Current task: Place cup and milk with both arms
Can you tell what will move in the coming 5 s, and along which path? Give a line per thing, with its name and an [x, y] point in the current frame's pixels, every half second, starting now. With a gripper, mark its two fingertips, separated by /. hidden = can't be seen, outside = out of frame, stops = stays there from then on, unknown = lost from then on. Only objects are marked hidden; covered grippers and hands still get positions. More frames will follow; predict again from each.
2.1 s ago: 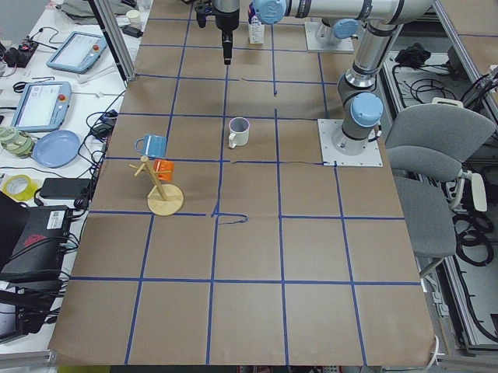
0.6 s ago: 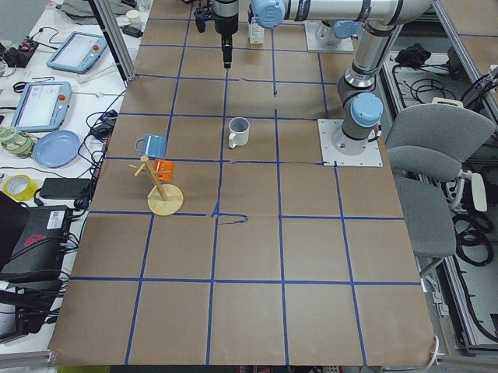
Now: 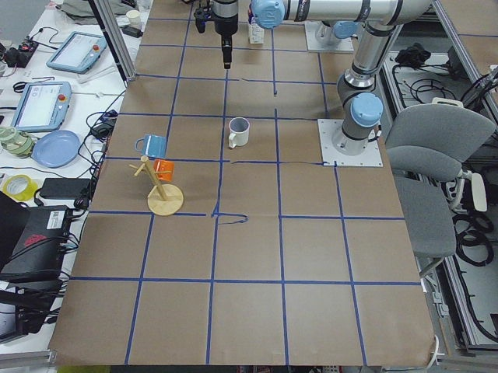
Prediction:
white mug: [239, 132] [239, 132] [239, 132] [239, 132] [239, 132] [239, 132] [238, 132] [237, 132] [229, 118] [227, 94] [238, 77]
robot's left gripper: [228, 68]/[227, 51] [228, 70]/[227, 53] [229, 81]/[226, 64] [237, 103]/[232, 86] [249, 129]/[240, 112] [250, 140]/[241, 124] [249, 142]/[240, 127] [245, 139]/[241, 132] [236, 125]/[236, 125] [232, 91]/[231, 91] [246, 77]/[246, 76]

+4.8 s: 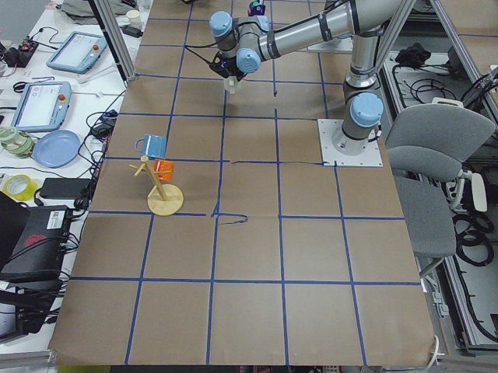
white mug: [232, 79] [248, 73] [251, 73] stops
robot's left gripper: [240, 80]/[239, 79] [256, 73]/[255, 72] [261, 71]/[260, 70] [260, 73]/[259, 72] [262, 73]/[253, 67] [253, 71]/[240, 62] [243, 80]/[232, 69] [236, 83]/[227, 70] [233, 84]/[223, 71] [227, 79]/[219, 65] [224, 71]/[223, 54]
robot's right gripper: outside outside outside outside outside outside outside [250, 7]/outside [259, 13]/[256, 3] [260, 11]/[258, 5] [255, 8]/[254, 4]

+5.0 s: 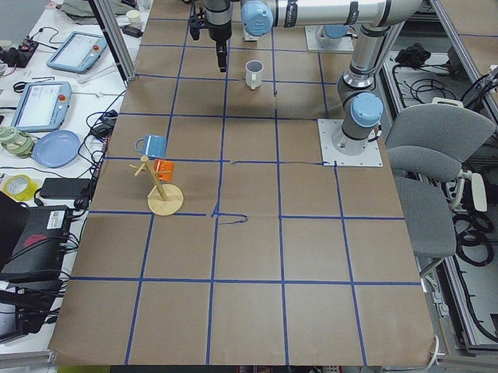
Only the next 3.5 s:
blue and white milk carton: [251, 21] [249, 28] [255, 43] [256, 48] [254, 50] stops
robot's right gripper: [256, 9]/[255, 4] [253, 14]/[252, 10] [260, 30]/[260, 26] [259, 38]/[259, 34] [258, 41]/[258, 36] [255, 39]/[255, 27] [249, 15]/[249, 2] [242, 0]/outside

